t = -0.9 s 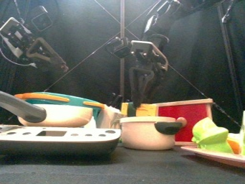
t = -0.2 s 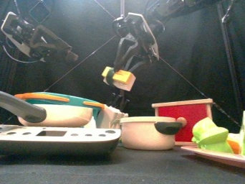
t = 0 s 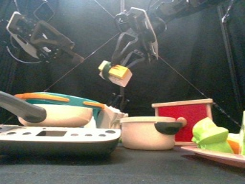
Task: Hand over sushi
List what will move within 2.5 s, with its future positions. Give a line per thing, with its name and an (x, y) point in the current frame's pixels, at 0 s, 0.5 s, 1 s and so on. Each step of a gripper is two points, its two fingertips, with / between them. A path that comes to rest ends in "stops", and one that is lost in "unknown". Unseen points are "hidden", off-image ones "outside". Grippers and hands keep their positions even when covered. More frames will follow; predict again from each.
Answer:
yellow and white toy sushi: (115, 73) (112, 70) (110, 66) stops
left gripper: (83, 60)/(77, 63) (94, 59)/(90, 69) (101, 60)/(98, 72) (103, 61)/(100, 70) (103, 62)/(101, 69) (103, 62)/(102, 69)
right gripper: (113, 67)/(120, 70) (110, 63)/(117, 66) (107, 60)/(115, 63) (105, 57)/(113, 61) stops

